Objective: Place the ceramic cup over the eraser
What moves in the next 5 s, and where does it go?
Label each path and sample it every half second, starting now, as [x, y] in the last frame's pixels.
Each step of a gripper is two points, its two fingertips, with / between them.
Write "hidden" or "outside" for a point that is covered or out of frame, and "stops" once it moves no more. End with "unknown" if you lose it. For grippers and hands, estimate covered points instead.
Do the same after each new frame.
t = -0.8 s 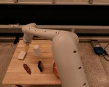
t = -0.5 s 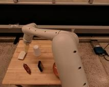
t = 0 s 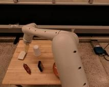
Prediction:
white ceramic cup: [37, 51] [37, 51] [37, 51] [37, 51] [37, 51] [37, 51] [37, 51] [37, 51] [36, 50] [34, 49] [31, 52]
robot's right gripper: [26, 53]/[24, 43] [26, 53]/[24, 43] [26, 53]/[24, 43] [26, 53]/[25, 43] [33, 53]/[32, 44] [35, 53]/[34, 44] [35, 53]/[35, 45] [36, 53]/[36, 47] [36, 50]/[36, 49] [33, 47]/[33, 47] [29, 51]/[29, 50]

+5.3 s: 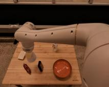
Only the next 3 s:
white ceramic cup: [31, 56] [36, 60] [38, 62] [40, 65] [40, 66] [39, 66] [39, 66]
robot's right gripper: [29, 55]/[29, 54] [34, 58]/[35, 57] [36, 62]/[37, 61] [38, 67]/[40, 60] [39, 68]/[42, 59] [39, 68]/[42, 58] [40, 64]/[43, 55]

